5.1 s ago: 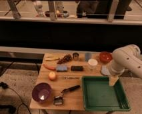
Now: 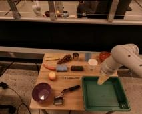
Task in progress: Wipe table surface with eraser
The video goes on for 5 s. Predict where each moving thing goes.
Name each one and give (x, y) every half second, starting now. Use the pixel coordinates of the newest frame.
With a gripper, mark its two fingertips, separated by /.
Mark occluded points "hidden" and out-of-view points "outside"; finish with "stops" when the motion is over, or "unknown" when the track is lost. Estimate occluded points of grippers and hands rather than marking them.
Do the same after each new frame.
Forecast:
robot's right gripper: (99, 82)/(100, 66) (97, 82)/(98, 66) (95, 82)/(97, 66) (92, 81)/(95, 66) (90, 81)/(93, 66) (88, 80)/(91, 66) (86, 79)/(90, 66) (83, 78)/(87, 65) (81, 76)/(86, 64) (79, 75)/(84, 63) (78, 74)/(83, 63)

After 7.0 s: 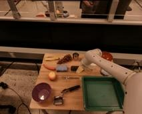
robot's right gripper: (77, 72)/(82, 62) (77, 72)/(82, 62) (78, 71)/(83, 63) (80, 69)/(83, 65) (82, 68)/(82, 67) (82, 68)/(83, 67) (83, 68)/(83, 67) (83, 69)/(84, 68) (84, 69)/(84, 68) (85, 69)/(85, 69) (84, 71)/(86, 68)

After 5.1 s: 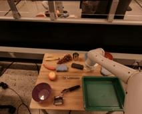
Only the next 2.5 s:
robot's right gripper: (83, 72)/(86, 67) (81, 74)/(86, 65) (79, 75)/(83, 65) (77, 74)/(81, 64) (78, 71)/(81, 61) (80, 70)/(83, 60)

